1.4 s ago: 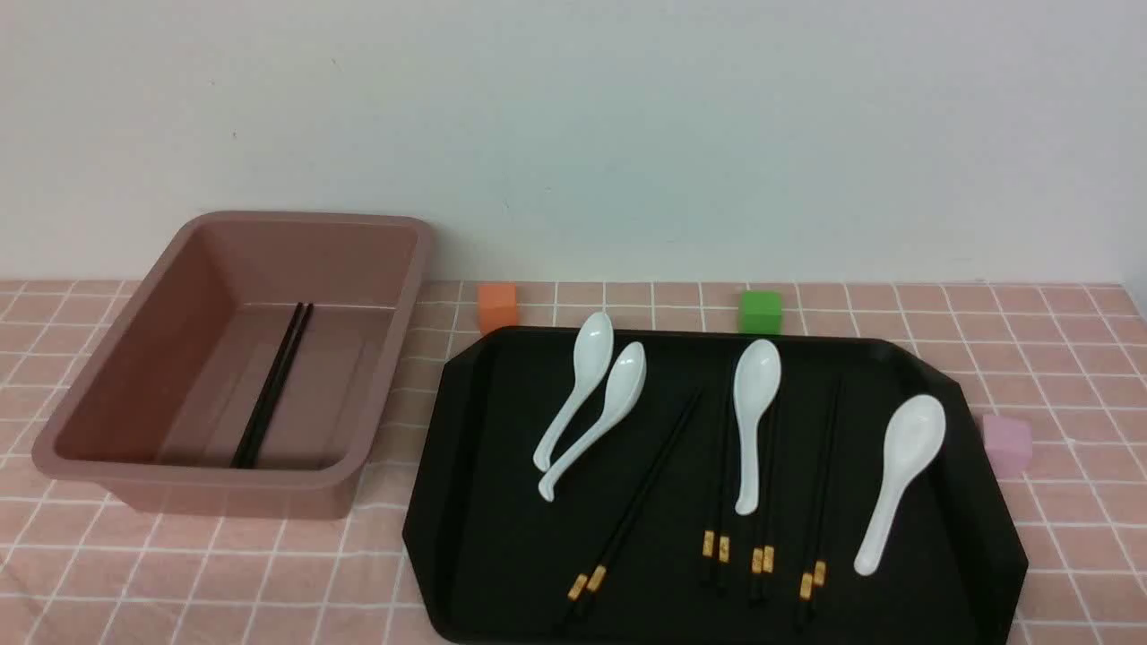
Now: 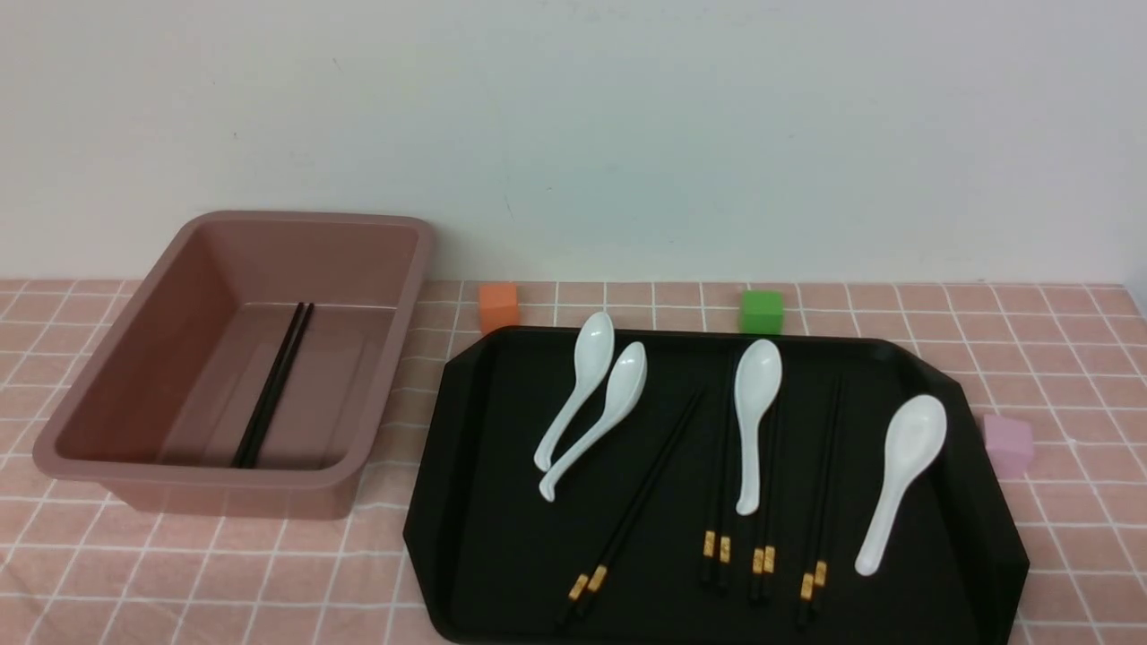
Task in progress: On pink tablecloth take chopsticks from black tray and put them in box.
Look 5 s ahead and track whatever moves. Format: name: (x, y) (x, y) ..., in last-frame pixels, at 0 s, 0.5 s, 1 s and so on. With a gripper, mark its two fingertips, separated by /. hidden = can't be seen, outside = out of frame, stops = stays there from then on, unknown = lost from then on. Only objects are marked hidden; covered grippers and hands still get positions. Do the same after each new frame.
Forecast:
black chopstick with gold band: (819, 502) (819, 502) (819, 502) (818, 502) (814, 502) (809, 500) (838, 431) (714, 310) (330, 264) (294, 322) (249, 372)
black chopstick with gold band: (828, 496) (828, 496) (828, 496) (827, 496) (824, 495) (819, 495) (846, 428) (723, 308) (337, 262) (302, 319) (295, 370)
white ceramic spoon: (754, 414) (754, 414) (754, 414) (754, 414) (753, 414) (740, 413) (726, 411) stops
robot's right gripper: outside outside (929, 592)/(938, 591) (798, 555)/(852, 552) (784, 551)/(841, 548) (796, 550)/(820, 550) (850, 523)/(872, 521) (730, 348)/(753, 345) (310, 332)/(333, 325) (276, 348)/(297, 341) (270, 274)/(341, 249)

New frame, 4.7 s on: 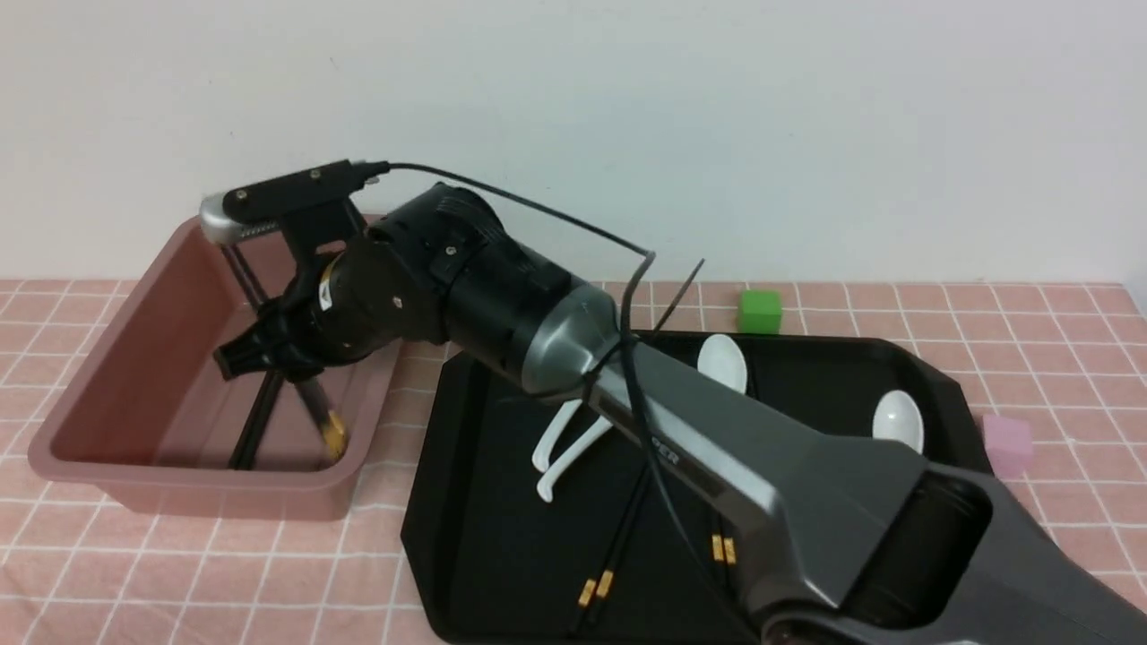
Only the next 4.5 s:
black chopstick with gold band: (280, 346) (229, 389) stops
black chopstick with gold band: (289, 342) (299, 389) stops
robot's right gripper: (276, 352)/(318, 336) (310, 134)/(365, 114) (728, 171)/(728, 171) (962, 374)/(963, 374) (1094, 383)/(1096, 382) outside outside stops

